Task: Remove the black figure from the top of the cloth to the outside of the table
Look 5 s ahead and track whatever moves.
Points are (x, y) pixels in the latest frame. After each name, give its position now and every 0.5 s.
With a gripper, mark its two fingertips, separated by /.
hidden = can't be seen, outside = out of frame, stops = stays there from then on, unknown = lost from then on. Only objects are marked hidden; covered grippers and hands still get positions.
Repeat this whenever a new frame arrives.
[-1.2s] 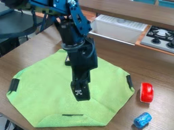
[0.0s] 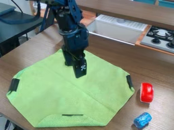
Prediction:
black figure: (70, 60) (70, 60) (70, 60) (70, 60) (70, 60) (71, 61) (75, 62) (91, 63) (114, 64) (137, 64) (148, 68)
robot gripper: (70, 65)/(81, 77) (57, 59)/(70, 67) (51, 59)/(62, 65) (57, 57)/(70, 63) (61, 59)/(75, 64) (66, 62)/(77, 65) (71, 64)/(79, 66) (87, 65)/(95, 67) (109, 66)/(118, 68) (132, 66)/(141, 69) (135, 64)/(148, 69)

